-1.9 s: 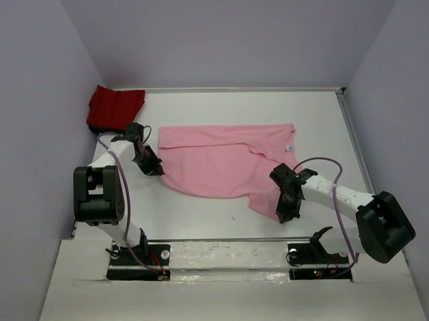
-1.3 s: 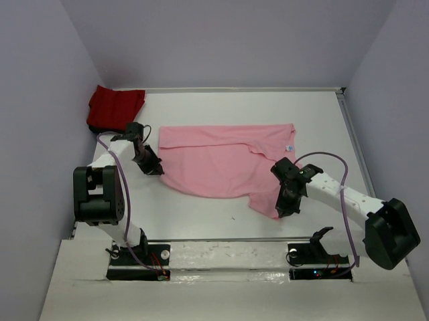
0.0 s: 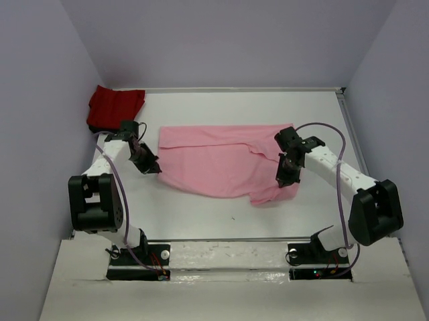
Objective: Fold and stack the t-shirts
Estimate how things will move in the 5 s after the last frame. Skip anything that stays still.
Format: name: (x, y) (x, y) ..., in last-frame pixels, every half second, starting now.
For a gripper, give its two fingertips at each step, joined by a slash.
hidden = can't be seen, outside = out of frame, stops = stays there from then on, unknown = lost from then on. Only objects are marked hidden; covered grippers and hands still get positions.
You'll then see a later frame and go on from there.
pink t-shirt: (230, 160) (228, 157) (227, 154) (226, 151) (225, 149) (224, 148) (223, 144) stops
robot's left gripper: (161, 171)/(161, 171) (156, 167)/(156, 167) (155, 165)/(155, 165) (152, 158)/(152, 158) (152, 152)/(152, 152) (151, 147)/(151, 147) (151, 141)/(151, 141) (151, 136)/(151, 136) (153, 134)/(153, 134) (152, 134)/(155, 131) (154, 131)/(157, 128)
robot's right gripper: (282, 185)/(282, 185) (290, 168)/(290, 168) (292, 157)/(292, 157) (291, 145)/(291, 145) (290, 137)/(290, 137) (289, 136)/(289, 136) (289, 129)/(289, 129) (286, 134)/(286, 134) (284, 134)/(284, 134) (281, 131)/(287, 132) (279, 124)/(289, 127)

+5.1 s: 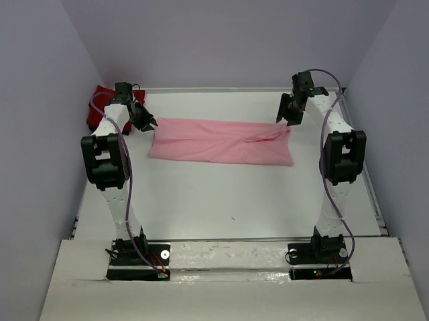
robot's left gripper: (155, 128)/(158, 125) (159, 136)/(161, 133) (162, 139)/(165, 136) (156, 132)/(159, 129) (153, 143)/(157, 139) (153, 140)/(156, 137) (154, 134)/(157, 131) (154, 135)/(158, 132) (159, 137)/(159, 137) (157, 131)/(157, 131) (155, 130)/(165, 117)
robot's right gripper: (278, 122)/(288, 125) (274, 127)/(278, 129) (268, 144)/(268, 144) (264, 155)/(264, 155) stops

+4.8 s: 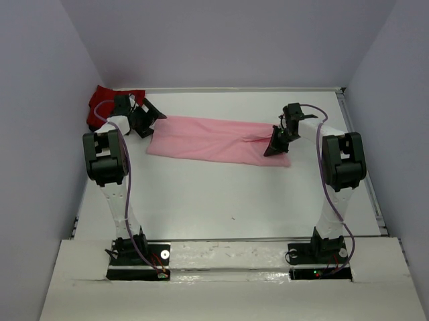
robot's left gripper: (155, 131)/(165, 118) (150, 122)/(162, 109) (165, 133)/(167, 129) (168, 131)/(168, 131) (166, 128)/(166, 128) (168, 132)/(168, 132) (168, 135)/(168, 135) (164, 127)/(164, 127) (163, 122)/(163, 122) (214, 116)/(214, 116) (219, 124)/(224, 123)
robot's right gripper: (265, 155)/(265, 155) (265, 155)/(265, 155) (265, 154)/(265, 154) (265, 154)/(265, 154) (265, 153)/(265, 153) (265, 154)/(265, 154) (265, 155)/(265, 155) (265, 155)/(265, 155) (265, 155)/(265, 155) (265, 138)/(265, 138) (266, 121)/(275, 124)

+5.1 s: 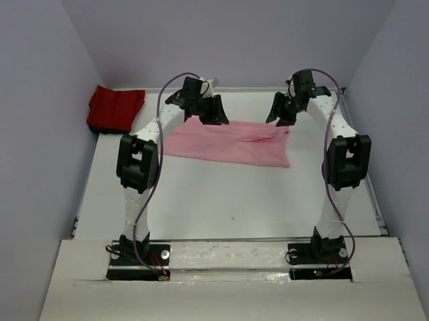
robot's left gripper: (222, 124)/(229, 123) (244, 135)/(253, 135) (241, 138)/(250, 139) (241, 135)/(251, 137) (243, 132)/(252, 134) (247, 132)/(255, 135) (248, 132)/(255, 135) (249, 138)/(252, 139) (250, 137)/(250, 137) (250, 136)/(250, 136) (250, 134)/(250, 134)
robot's right gripper: (267, 122)/(277, 125) (275, 128)/(283, 132) (274, 129)/(281, 134) (273, 133)/(280, 137) (273, 130)/(280, 135) (273, 130)/(280, 135) (273, 130)/(280, 135) (273, 131)/(279, 135) (276, 136)/(276, 136) (272, 134)/(279, 139) (275, 134)/(275, 134)

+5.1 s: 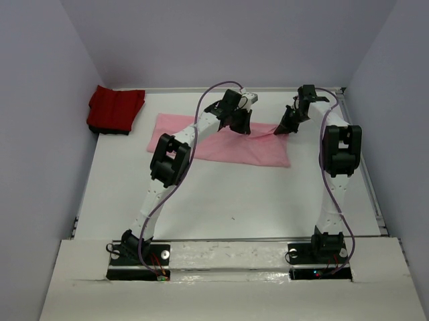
robot's left gripper: (250, 133)/(250, 133) (251, 132)/(251, 132) (251, 132)/(251, 132) (251, 132)/(251, 132) (244, 128)/(254, 131) (239, 118)/(250, 120) (250, 121)/(258, 124) (247, 129)/(255, 131) (248, 132)/(252, 133) (248, 133)/(253, 134) (251, 136)/(251, 136)
robot's right gripper: (275, 133)/(275, 133) (272, 130)/(277, 134) (275, 130)/(279, 133) (271, 152)/(271, 152) (270, 158)/(270, 158) (269, 161)/(269, 161) stops

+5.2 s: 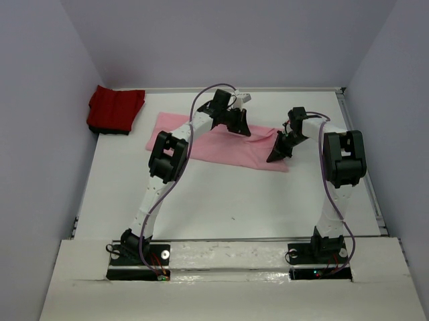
robot's left gripper: (251, 135)/(251, 135) (246, 132)/(246, 132) (240, 133)/(241, 133) (232, 125)/(247, 125) (209, 123)/(226, 120) (182, 139)/(196, 135) (173, 130)/(173, 130) (168, 134)/(168, 134) (167, 137)/(167, 137) (166, 148)/(166, 148) (165, 156)/(165, 156)
robot's right gripper: (268, 162)/(268, 162) (268, 162)/(268, 162) (268, 162)/(268, 162) (268, 162)/(268, 162) (269, 163)/(269, 163) (269, 162)/(269, 162) (269, 162)/(269, 162) (269, 162)/(269, 162) (273, 159)/(273, 159) (280, 156)/(280, 156) (281, 151)/(281, 151)

